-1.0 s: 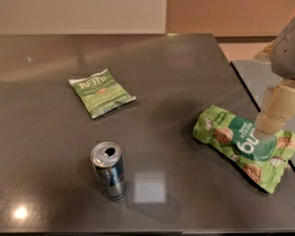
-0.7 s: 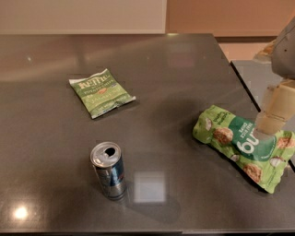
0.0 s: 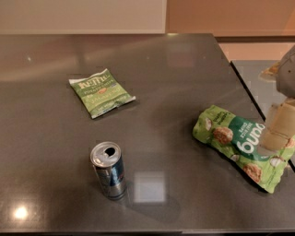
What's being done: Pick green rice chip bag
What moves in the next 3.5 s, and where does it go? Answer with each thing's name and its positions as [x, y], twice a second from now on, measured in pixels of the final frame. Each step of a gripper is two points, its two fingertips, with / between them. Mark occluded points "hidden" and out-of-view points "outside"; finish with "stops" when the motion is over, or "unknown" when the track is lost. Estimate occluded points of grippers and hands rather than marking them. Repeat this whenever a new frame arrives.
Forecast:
green rice chip bag: [246, 146] [246, 146] [246, 146] [246, 146] [246, 146] [241, 141] [233, 133] [227, 127]
robot gripper: [264, 153]/[260, 77] [257, 163]/[257, 91] [250, 173]/[254, 106] [247, 171]/[253, 110] [246, 169]/[251, 118] [242, 160]/[247, 122] [236, 145]/[239, 114] [231, 134]/[234, 107]

